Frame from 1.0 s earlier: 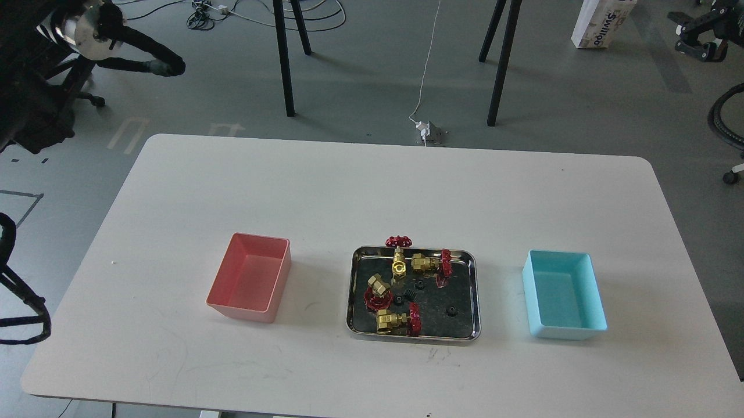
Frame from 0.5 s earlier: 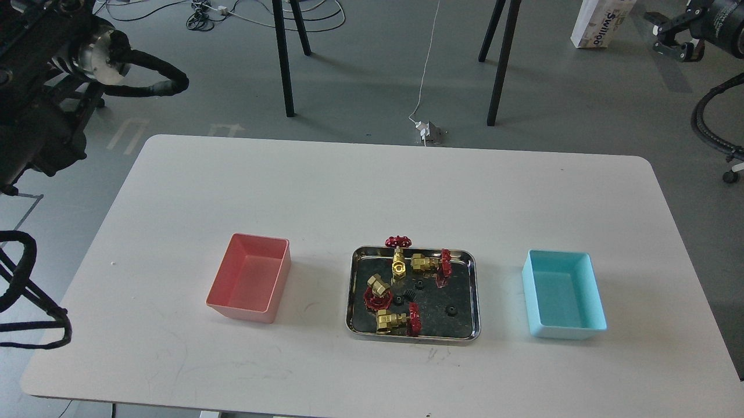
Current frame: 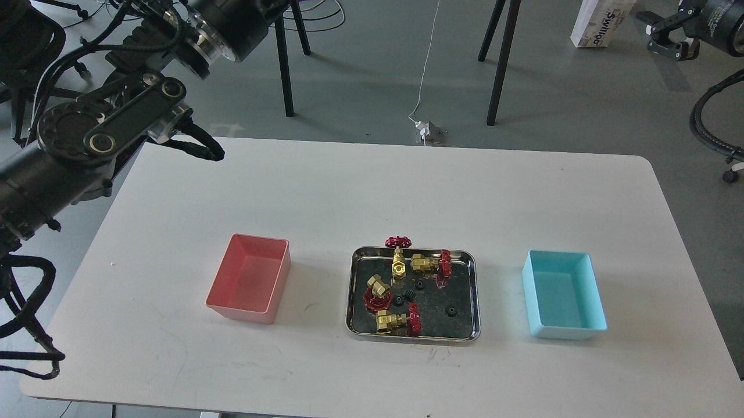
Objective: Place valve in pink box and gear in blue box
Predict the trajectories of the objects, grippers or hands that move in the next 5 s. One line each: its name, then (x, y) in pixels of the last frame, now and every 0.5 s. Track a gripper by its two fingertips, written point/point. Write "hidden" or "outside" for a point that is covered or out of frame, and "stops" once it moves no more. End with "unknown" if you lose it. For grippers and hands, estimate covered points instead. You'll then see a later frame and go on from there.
brass valve with red handwheel: (379, 294) (379, 294) (379, 294) (379, 294) (379, 294) (375, 279) (298, 244) (253, 248) (262, 267) stops
robot's left gripper: outside (351, 224)/(330, 181) (388, 285)/(366, 245) (396, 302)/(369, 269) (403, 299)/(382, 274) (385, 281)/(383, 279) (320, 223)/(318, 221) (255, 243)/(248, 240) (260, 239)/(225, 232) (192, 5)/(183, 45) outside
robot's right gripper: outside/(639, 7) outside outside outside/(628, 3) outside/(626, 4) outside/(625, 11) outside/(626, 13) outside/(626, 6) outside (458, 118)/(498, 132) (477, 274)/(514, 247)

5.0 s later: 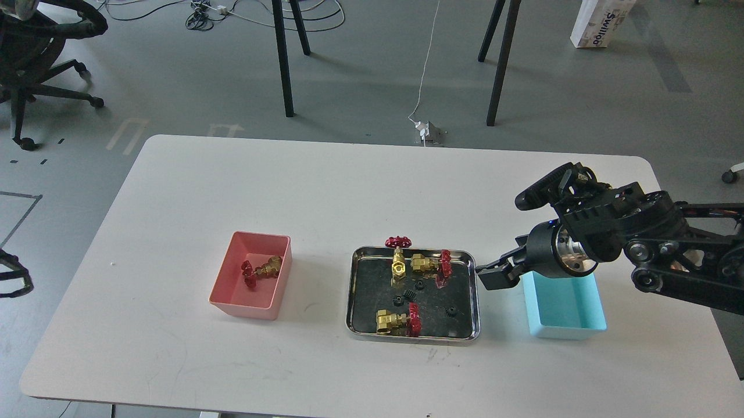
small black gear: (451, 311) (451, 311) (451, 311) hidden hidden hidden hidden (457, 312) (564, 289) (546, 292) (550, 289)
robot's right gripper: (476, 277)/(512, 250) (452, 322)/(479, 287) (434, 328)/(457, 297) (437, 322)/(459, 293) (431, 327)/(450, 302) (434, 322)/(443, 309) (436, 317)/(438, 314) (446, 281)/(448, 278) (581, 272)/(586, 270) (535, 290)/(568, 275) (569, 75)/(596, 104)

